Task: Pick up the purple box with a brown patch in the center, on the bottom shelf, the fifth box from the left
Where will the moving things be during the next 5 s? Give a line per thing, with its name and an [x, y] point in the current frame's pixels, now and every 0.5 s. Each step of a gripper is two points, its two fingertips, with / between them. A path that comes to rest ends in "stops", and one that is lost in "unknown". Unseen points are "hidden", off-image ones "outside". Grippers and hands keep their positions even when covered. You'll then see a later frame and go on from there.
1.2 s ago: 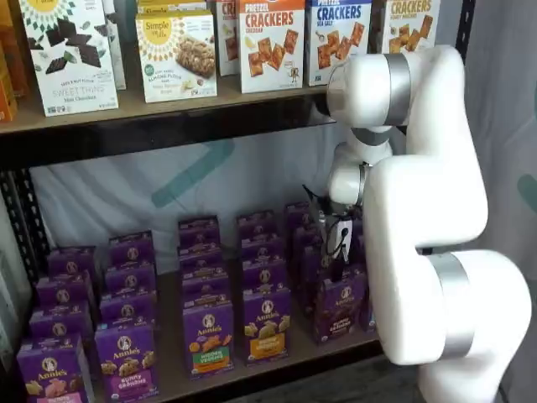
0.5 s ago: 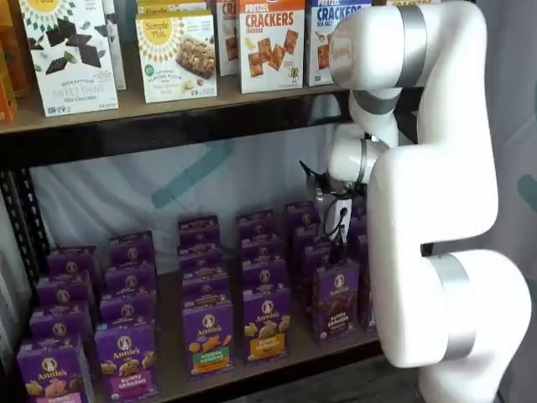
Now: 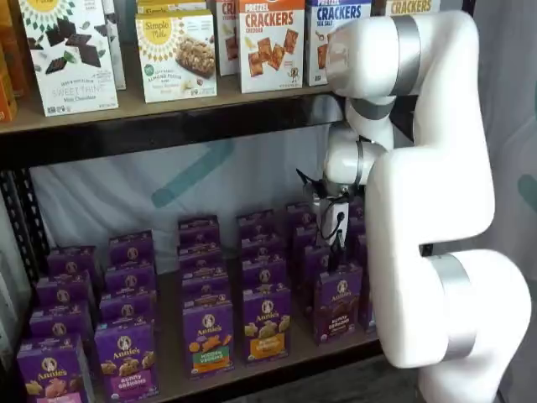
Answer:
purple chocolate Bunny Grahams box: [338, 305] [336, 304] [336, 304] [336, 304] [336, 305] [336, 305] [338, 305] [338, 305] [335, 306] [332, 306] [330, 313]
robot gripper: [332, 272]/[330, 264] [337, 276]/[331, 264] [341, 280]/[332, 268] [341, 288]/[331, 274] [343, 295]/[334, 280] [342, 297]/[334, 283] [342, 293]/[337, 284] [341, 292]/[337, 284] [339, 292]/[335, 283] [336, 291]/[332, 283] [334, 299]/[331, 290]

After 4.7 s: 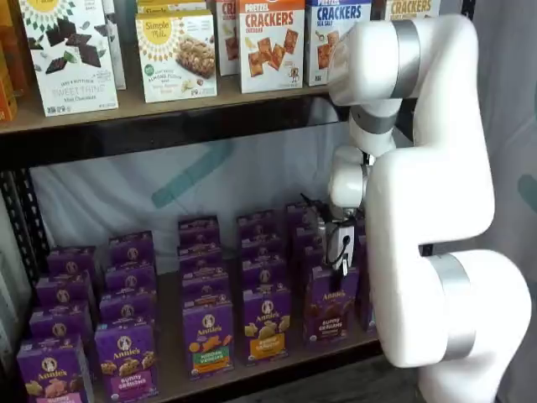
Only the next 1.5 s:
purple chocolate Bunny Grahams box: [331, 306] [329, 318] [329, 329] [332, 332]
robot gripper: [335, 291]/[331, 283] [333, 304]/[330, 295] [333, 315]/[329, 305] [336, 317]/[331, 307]

